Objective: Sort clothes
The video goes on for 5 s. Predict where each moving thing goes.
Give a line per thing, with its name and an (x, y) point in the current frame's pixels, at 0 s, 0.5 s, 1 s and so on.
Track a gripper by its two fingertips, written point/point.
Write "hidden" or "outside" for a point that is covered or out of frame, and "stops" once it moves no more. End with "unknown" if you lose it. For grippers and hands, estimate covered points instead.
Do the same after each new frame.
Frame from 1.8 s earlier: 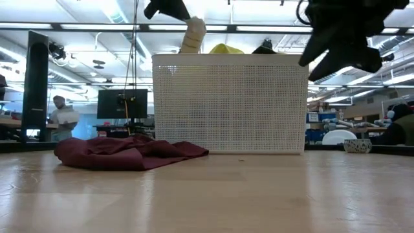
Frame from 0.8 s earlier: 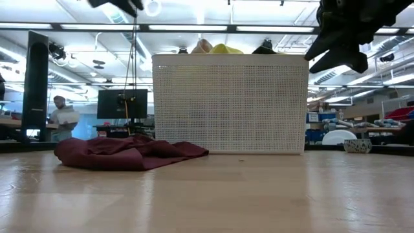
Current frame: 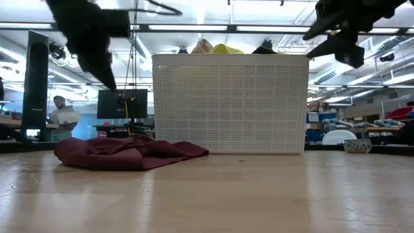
maroon cloth: (127, 153) (127, 153) (127, 153) (155, 144) (191, 88) (209, 19) (211, 41) (208, 58) (207, 63) (211, 53) (213, 48)
robot's left gripper: (118, 88)/(118, 84) (120, 116)/(115, 114) (115, 152)/(109, 155) (141, 129)/(141, 128) (177, 40)/(177, 40) outside (198, 27)/(198, 27) (204, 98)/(204, 98) (199, 116)/(200, 116) (199, 87)/(203, 85) (192, 61)/(196, 58)
robot's right gripper: (305, 42)/(308, 58) (296, 27)/(300, 44) (290, 13)/(293, 32) (290, 13)/(293, 32) (288, 22)/(291, 39) (285, 33)/(288, 49) stops

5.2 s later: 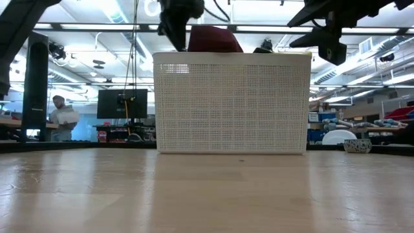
robot's left gripper: (179, 53)/(182, 51) outside outside (117, 10)/outside (124, 43)/(120, 34) (124, 51)/(121, 44) (123, 53)/(120, 47) (125, 60)/(122, 52) (124, 60)/(120, 54) (121, 63)/(118, 56) (115, 57)/(111, 50)
robot's right gripper: (288, 29)/(290, 47) (296, 7)/(294, 26) outside/(299, 17) (317, 13)/(312, 30) (326, 63)/(323, 76) (310, 63)/(305, 72) (313, 76)/(308, 86) (319, 68)/(315, 78) (337, 57)/(332, 66) (338, 69)/(332, 77) (340, 68)/(333, 77)

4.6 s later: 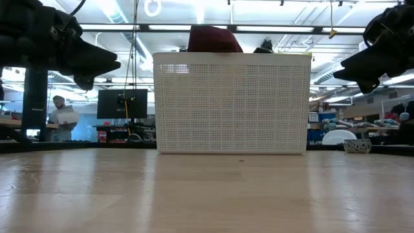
robot's left gripper: (121, 65)/(117, 58) (113, 56)/(110, 49) (112, 60)/(109, 54) (111, 57)/(107, 50) stops
robot's right gripper: (340, 67)/(333, 77) (337, 66)/(331, 74) (328, 56)/(322, 64) (329, 56)/(323, 64) (329, 56)/(323, 64) (321, 68)/(321, 73) (320, 72)/(321, 76) (319, 67)/(321, 72) stops

